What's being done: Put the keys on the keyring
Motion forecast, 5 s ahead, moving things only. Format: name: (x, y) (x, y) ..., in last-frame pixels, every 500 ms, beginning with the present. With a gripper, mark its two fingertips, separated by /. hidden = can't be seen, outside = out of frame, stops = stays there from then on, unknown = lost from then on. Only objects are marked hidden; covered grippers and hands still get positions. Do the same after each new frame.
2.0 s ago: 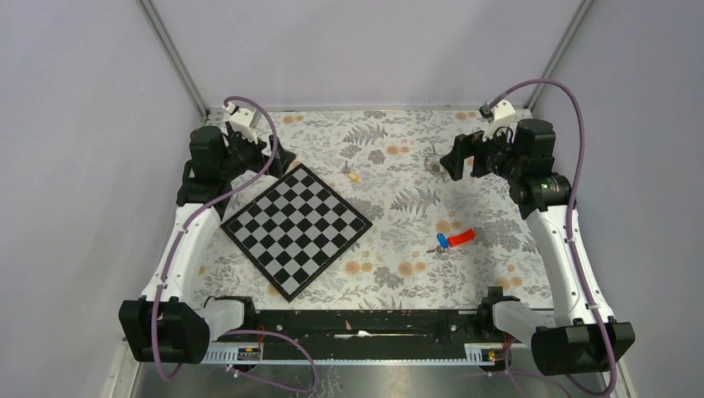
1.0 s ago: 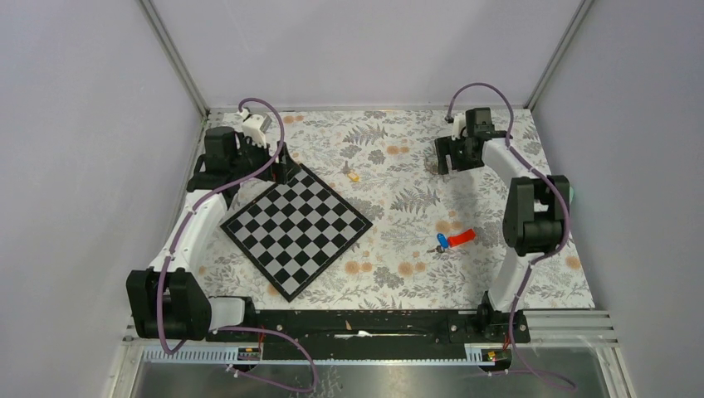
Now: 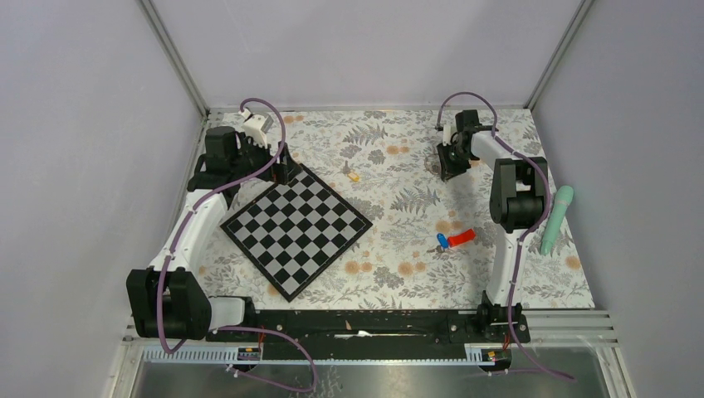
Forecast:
metal keyring with keys: (433, 164) (433, 168) (412, 179) (401, 193) (395, 216) (395, 224) (401, 225) (407, 224) (398, 225) stops
robot's left gripper: (277, 160)/(301, 168) (286, 159)/(308, 170) (369, 147)/(375, 172) (394, 175)/(390, 198) (392, 189)/(386, 207) (403, 204)/(396, 217) (402, 211)/(400, 215) (402, 213)/(402, 214) (399, 212)/(399, 213) stops
robot's right gripper: (443, 179)/(446, 178) (443, 175)/(443, 175) (415, 173)/(415, 173) (404, 187)/(404, 187) (402, 209)/(402, 209) (402, 214)/(402, 214) (403, 216)/(403, 216) (405, 214)/(405, 214) (407, 216)/(411, 211) (410, 212)/(413, 207) (407, 204)/(410, 199)

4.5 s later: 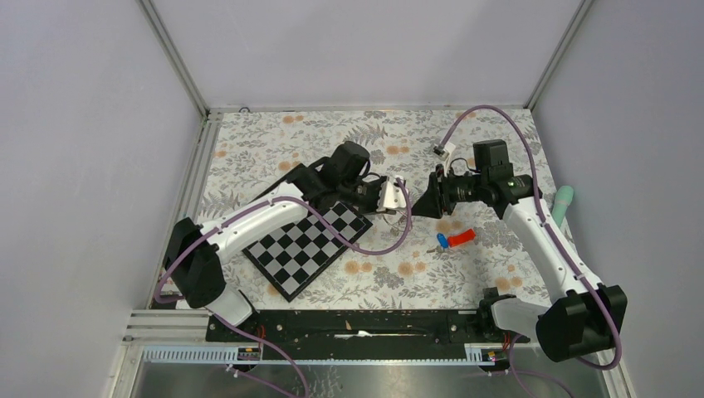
metal keyring with keys: (396, 224) (395, 224) (394, 223) (394, 224) (399, 224) (405, 220) (408, 216) (418, 213) (413, 220) (409, 223) (406, 224)
robot's left gripper: (397, 211)/(397, 212) (395, 210)/(395, 211) (396, 208)/(396, 210) (397, 209)/(397, 210) (397, 209)/(397, 210) (401, 203)/(400, 209) (394, 193)/(389, 220) (402, 186)/(402, 211) (416, 200)/(413, 213) (420, 199)/(417, 210) (422, 204)/(419, 214)
robot's right gripper: (410, 211)/(413, 206) (406, 204)/(409, 199) (403, 213)/(406, 209) (401, 213)/(403, 208) (400, 211)/(401, 211) (406, 208)/(406, 208) (417, 203)/(417, 203) (432, 201)/(432, 201) (427, 210)/(427, 210) (422, 214)/(422, 214) (421, 213)/(421, 213)

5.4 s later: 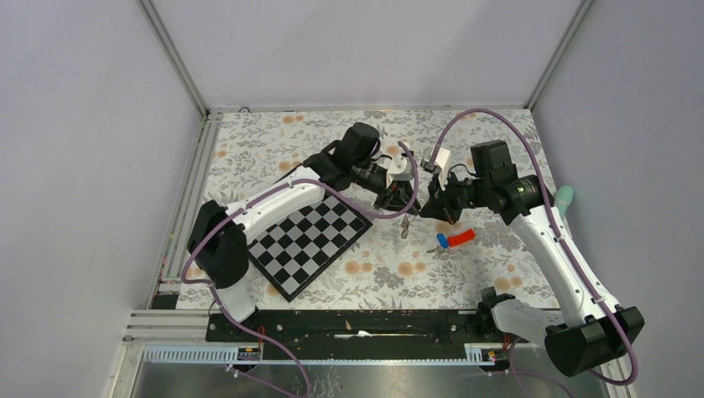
metal keyring with keys: (406, 224) (407, 224) (402, 215) (397, 211) (382, 207) (387, 201) stops
robot's left gripper: (421, 209)/(420, 213) (421, 209)/(421, 210) (415, 196)/(415, 196) (406, 190)/(406, 190) (393, 186)/(393, 186) (394, 179)/(395, 180) (395, 171)/(395, 171) stops
robot's right gripper: (420, 213)/(420, 213) (421, 213)/(421, 212) (420, 214)/(425, 205) (416, 199)/(422, 188) (414, 197)/(427, 179) (411, 189)/(427, 169) (406, 169)/(411, 162) (401, 170)/(403, 164) (399, 169)/(400, 166) stops

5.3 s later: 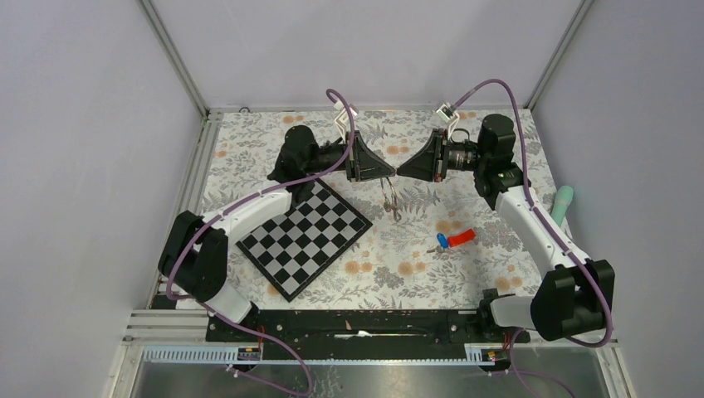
metal keyring with keys: (391, 200) (386, 208) (382, 215) (384, 218) (387, 217) (387, 216) (388, 216) (384, 207) stops
robot's left gripper: (395, 170)/(395, 170) (393, 175)/(394, 178) (391, 176)/(391, 185) (395, 193)/(394, 198) (396, 195)/(396, 197) (396, 196)/(396, 196) (397, 194)/(397, 195) (390, 186)/(390, 186) stops
robot's right gripper: (396, 171)/(397, 170) (396, 176)/(396, 176) (395, 192)/(395, 192) (396, 194)/(396, 194) (397, 196)/(397, 196) (397, 196)/(397, 196) (397, 198)/(399, 190) (400, 192)/(402, 183) (395, 186)/(396, 180) stops

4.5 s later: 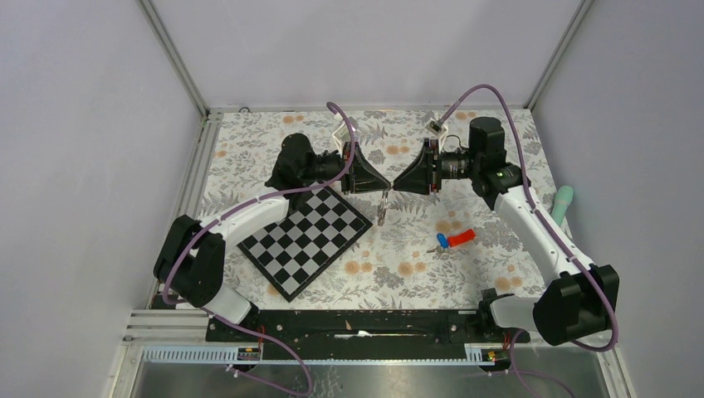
robot's left gripper: (391, 184)/(391, 184) (391, 184)/(391, 185) (391, 188)/(391, 188) (392, 194)/(392, 195) stops
robot's right gripper: (393, 186)/(393, 182) (391, 185)/(391, 183) (392, 188)/(392, 188) (392, 193)/(392, 193) (393, 195)/(393, 195) (393, 195)/(393, 195) (393, 196)/(393, 196) (393, 196)/(393, 196) (393, 196)/(393, 196) (394, 197)/(394, 196) (396, 197)/(398, 190)

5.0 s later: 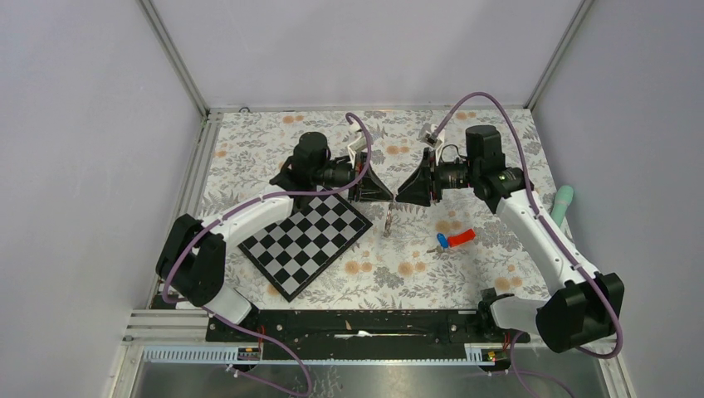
metal keyring with keys: (388, 219) (376, 212) (363, 206) (364, 207) (362, 207) stops
robot's left gripper: (394, 197)/(394, 197) (381, 189)/(381, 190) (368, 185)/(368, 185) (366, 184)/(366, 185) (366, 185)/(366, 185) (366, 185)/(366, 185) (366, 185)/(366, 185) stops
robot's right gripper: (396, 197)/(398, 190) (408, 205)/(417, 190) (436, 248)/(446, 232) (451, 267)/(456, 253) (449, 265)/(453, 253) (428, 252)/(433, 243) (426, 239)/(431, 228) (437, 245)/(437, 231) (439, 246)/(437, 235) (436, 239)/(436, 239) (433, 239)/(433, 239)

